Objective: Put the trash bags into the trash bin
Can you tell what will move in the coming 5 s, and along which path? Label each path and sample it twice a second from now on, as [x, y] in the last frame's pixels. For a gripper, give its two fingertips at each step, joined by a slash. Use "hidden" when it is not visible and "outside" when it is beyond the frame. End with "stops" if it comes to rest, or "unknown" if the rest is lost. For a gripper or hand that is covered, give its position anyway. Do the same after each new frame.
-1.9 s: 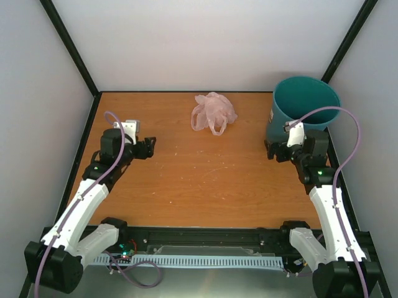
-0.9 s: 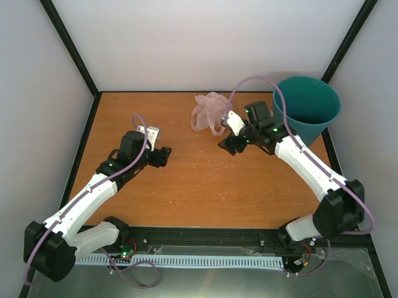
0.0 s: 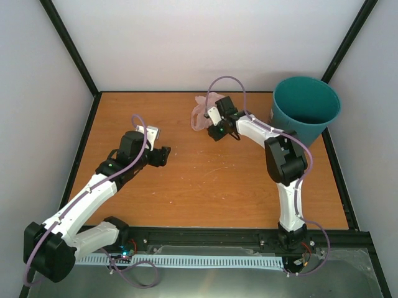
pink plastic bag: [213, 112] [213, 122] [216, 152] [224, 171] [225, 169] [225, 169] [220, 164] [220, 164] [217, 159] [211, 137] [209, 152]
robot's left gripper: [153, 145]/[170, 150] [151, 144]/[169, 149] [167, 148]/[182, 152] [178, 176]/[187, 176] [196, 190]/[205, 192] [194, 185]/[204, 185] [194, 177]/[206, 177] [193, 172]/[204, 171] [198, 170]/[200, 170] [182, 139]/[182, 139] [181, 156]/[181, 156]
robot's right gripper: [209, 135]/[217, 129] [212, 120]/[212, 120] [229, 157]/[230, 156] [237, 169]/[237, 169] [236, 170]/[236, 170] [236, 170]/[236, 169] [232, 175]/[233, 174] [232, 174]/[233, 174] [232, 174]/[232, 174] [235, 136]/[235, 135] [229, 149]/[229, 149]

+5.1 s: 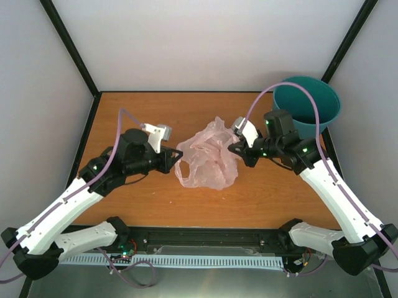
pink plastic bag: [209, 156] [208, 114] [209, 115] [211, 131] [218, 147] [209, 43] [210, 108] [218, 145] [213, 116] [217, 55] [207, 123]
robot's left gripper: [181, 153]/[181, 153] [197, 95]/[197, 95] [169, 88]/[169, 88] [170, 132]/[170, 132] [184, 131]/[184, 131] [159, 56]/[159, 56] [189, 142]/[189, 142] [181, 117]/[181, 117] [184, 80]/[185, 80] [143, 64]/[143, 64] [178, 144]/[178, 144]
robot's right gripper: [229, 148]/[230, 148] [212, 103]/[212, 103] [244, 92]/[245, 91] [234, 145]/[234, 144] [227, 137]/[227, 137] [252, 69]/[254, 66] [232, 164]/[233, 164] [234, 137]/[234, 136] [230, 82]/[231, 82] [286, 56]/[287, 55] [236, 149]/[237, 149]

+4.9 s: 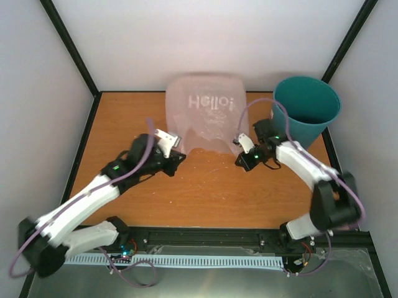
pink plastic bag: [207, 114] [207, 163] [211, 132] [208, 66] [209, 106] [215, 136] [213, 137] [212, 138] [213, 140] [213, 142] [213, 144]
robot's left gripper: [183, 155]/[183, 155] [173, 142]/[174, 142] [183, 102]/[183, 102] [150, 46]/[150, 46] [174, 143]/[174, 143] [171, 139]/[171, 139] [164, 148]/[164, 148] [167, 166]/[167, 166] [166, 169]/[166, 169] [161, 167]/[161, 167] [160, 168]/[160, 168]
robot's right gripper: [236, 163]/[236, 162] [238, 142]/[238, 142] [224, 93]/[224, 93] [274, 47]/[275, 46] [229, 144]/[229, 143] [229, 135]/[229, 134] [228, 147]/[229, 147] [231, 171]/[235, 164] [239, 170]/[247, 155] [245, 160]/[255, 148] [243, 159]/[256, 147]

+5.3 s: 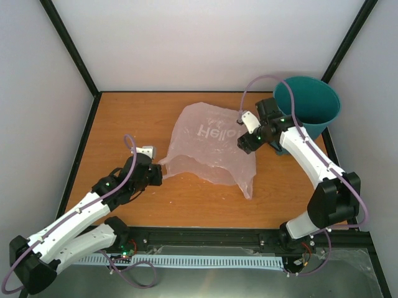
pink plastic bag: [212, 145] [207, 147] [205, 148] [195, 151] [182, 154] [180, 154] [182, 152] [184, 151] [182, 151] [175, 151] [168, 151]
teal trash bin: [302, 114] [302, 114] [302, 114] [302, 114] [302, 114] [297, 115] [286, 116] [275, 118] [258, 121] [244, 124] [230, 127]
robot's left gripper: [160, 167]/[160, 167] [157, 165]/[157, 165] [156, 164]/[156, 164] [144, 161]/[144, 161] [121, 165]/[121, 164] [138, 161]/[138, 161] stops
robot's right gripper: [239, 147]/[252, 136] [246, 144]/[258, 135] [232, 146]/[240, 138] [200, 129]/[207, 121] [204, 119]/[214, 108] [261, 108]/[278, 98] [267, 118]/[277, 112] [262, 117]/[264, 116] [237, 128]/[238, 126] [225, 129]/[226, 127] [214, 142]/[215, 140]

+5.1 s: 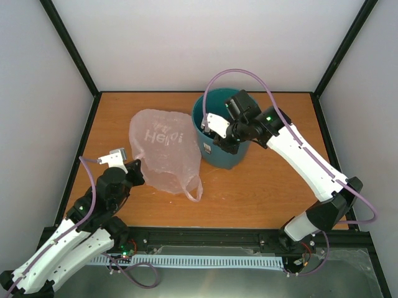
pink plastic bag: [166, 151] [166, 151] [166, 151] [166, 151] [163, 149] [142, 144] [152, 110] [195, 82] [243, 84] [253, 98] [237, 97]
robot's left gripper: [139, 160]/[139, 160] [139, 160]/[139, 160] [139, 160]/[139, 160] [139, 160]/[139, 160] [133, 159]/[133, 159] [111, 109]/[111, 109] [112, 62]/[112, 62] [154, 30]/[154, 30] [187, 46]/[187, 46] [188, 59]/[188, 59] [173, 48]/[173, 48]
robot's right gripper: [215, 144]/[216, 140] [209, 157]/[212, 142] [208, 203]/[206, 189] [196, 206]/[195, 192] [176, 181]/[176, 180] [161, 105]/[161, 104] [197, 58]/[197, 57] [255, 29]/[256, 28] [299, 31]/[300, 30] [253, 45]/[254, 44] [241, 41]/[242, 40]

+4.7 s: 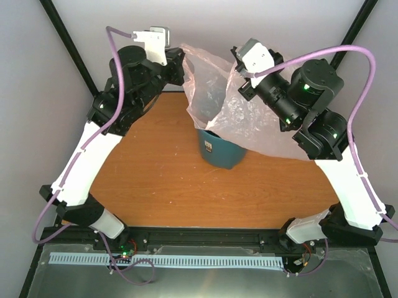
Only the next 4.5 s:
pink plastic bag: [246, 104] [229, 90] [175, 67] [194, 72] [202, 66] [210, 76] [224, 85] [237, 91] [239, 85] [237, 89]
robot's left gripper: [181, 50]/[182, 50] [157, 35]/[157, 35] outside [158, 5]/[158, 5] outside [176, 6]/[176, 6] [207, 23]/[207, 23] [180, 34]/[203, 44] [131, 69]/[155, 70] [154, 85]/[170, 84]
robot's right gripper: [235, 49]/[236, 49] [245, 38]/[246, 37] [245, 40]/[246, 40] [267, 44]/[268, 43] [279, 33]/[280, 33] [281, 52]/[281, 52] [313, 55]/[314, 54] [316, 59]/[317, 59] [310, 49]/[311, 49] [302, 61]/[303, 61]

